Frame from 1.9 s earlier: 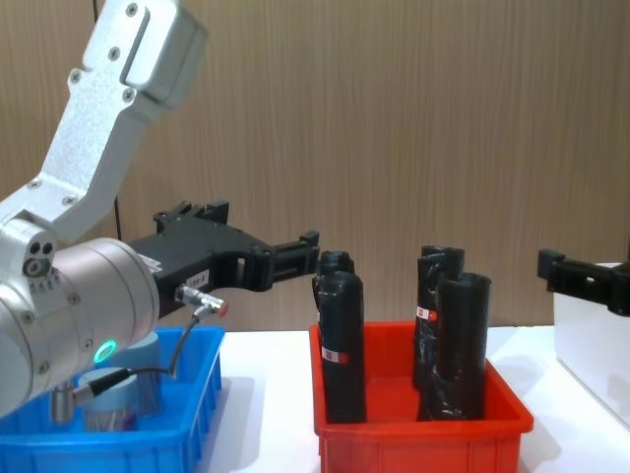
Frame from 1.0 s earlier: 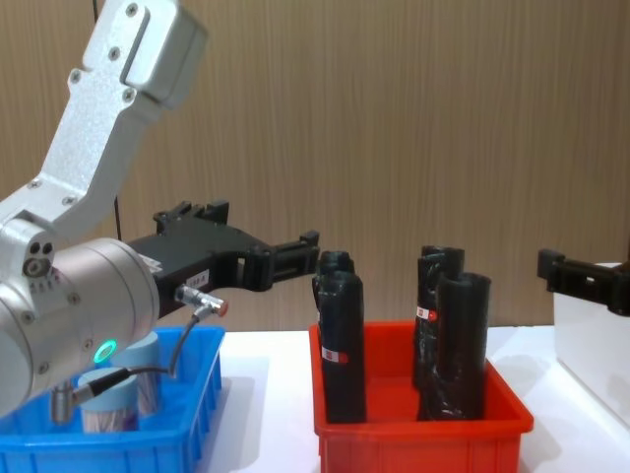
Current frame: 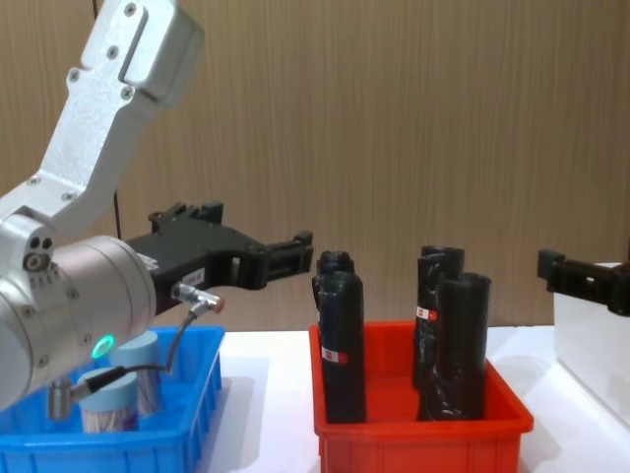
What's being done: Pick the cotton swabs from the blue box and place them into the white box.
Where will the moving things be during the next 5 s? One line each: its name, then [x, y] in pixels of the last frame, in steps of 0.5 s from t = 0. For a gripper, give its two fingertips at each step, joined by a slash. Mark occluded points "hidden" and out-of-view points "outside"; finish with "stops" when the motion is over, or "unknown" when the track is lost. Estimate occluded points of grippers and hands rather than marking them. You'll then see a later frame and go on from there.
clear swab jar with blue lid: [110, 410] [110, 410] [110, 410] [110, 410] [110, 410] [111, 410] [111, 410] [122, 389] [150, 338] [178, 287] [251, 239]
left gripper: [217, 216]/[306, 251] [160, 243]/[251, 268] [114, 291]/[202, 304] [85, 326]/[170, 333] [71, 352]/[152, 356] [80, 365]/[148, 370] [95, 376]/[148, 381] [113, 361]/[158, 366] [138, 306]/[183, 313] [163, 252]/[208, 259] [244, 202]/[279, 205]

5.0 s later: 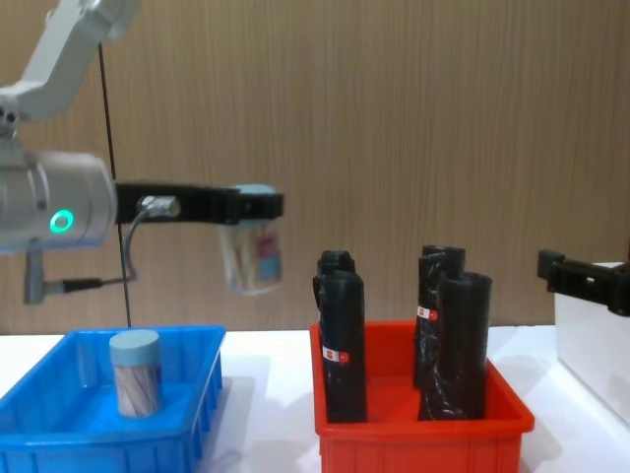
clear swab jar with blue lid: [251, 239] [299, 229] [346, 218] [394, 208] [396, 207] [399, 206] [401, 205] stops
left gripper: [244, 202]/[279, 205] [294, 190]/[326, 189] [344, 177]/[374, 173] [394, 165]/[421, 158] [397, 163]/[424, 157] [400, 162]/[427, 155] [402, 162]/[429, 155] [402, 162]/[429, 155] [402, 162]/[429, 155] [401, 161]/[429, 154] [390, 163]/[432, 153]
right gripper: [543, 265]/[628, 246] [543, 265]/[628, 246] [543, 265]/[628, 246] [542, 265]/[628, 246] [495, 255]/[577, 236] [448, 245]/[524, 227] [406, 232]/[476, 217] [377, 223]/[443, 214] [363, 228]/[426, 218] [363, 230]/[411, 221] [369, 226]/[398, 220]

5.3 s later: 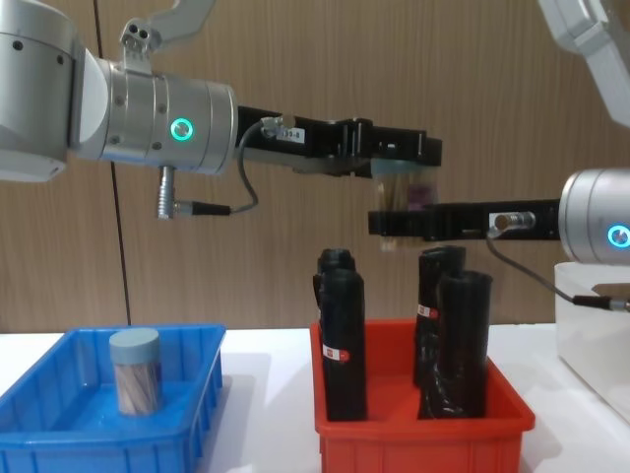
clear swab jar with blue lid: [406, 198] [413, 204] [462, 222] [563, 229] hidden hidden hidden hidden hidden hidden hidden
right gripper: [373, 223]/[402, 217] [381, 228]/[409, 222] [431, 247]/[460, 241] [529, 254]/[561, 249] outside outside outside outside outside outside outside

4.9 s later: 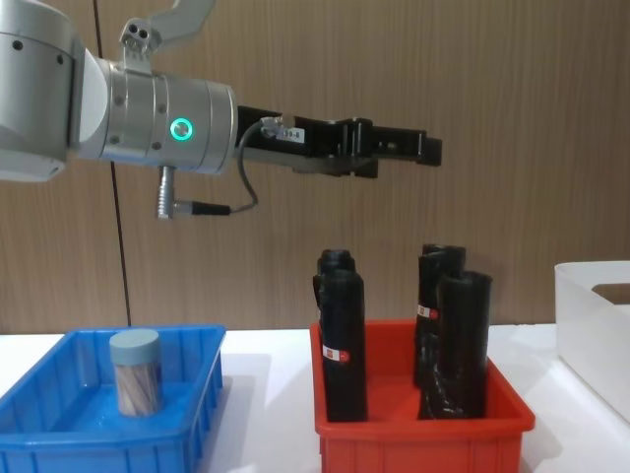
left gripper: [373, 166]/[437, 152] [362, 177]/[427, 169] [333, 207]/[392, 218] [285, 219]/[359, 244] [258, 219]/[339, 250] [235, 217]/[322, 251] [222, 215]/[312, 251] stops
right gripper: outside outside [612, 240]/[628, 229] [558, 260]/[628, 243] [546, 264]/[628, 246] [544, 265]/[628, 246] [547, 268]/[628, 250] [556, 274]/[628, 259] [565, 281]/[628, 268] [563, 299]/[628, 288] [530, 295]/[582, 288]

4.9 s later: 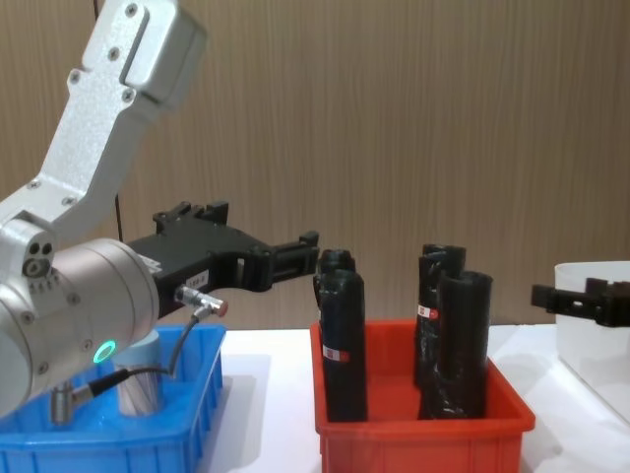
black garbage bag roll: [459, 355] [459, 355] [459, 355] [459, 355] [459, 355] [459, 342] [459, 309] [459, 277] [504, 237] [579, 192] [624, 165]
right gripper: [537, 296]/[591, 289] [503, 293]/[548, 287] [468, 298]/[512, 290] [458, 295]/[496, 288] [448, 293]/[479, 286] [442, 278]/[470, 271] [443, 245]/[470, 237] [444, 211]/[470, 204] [492, 168]/[513, 160] [572, 119]/[586, 110] [620, 89]/[628, 80]

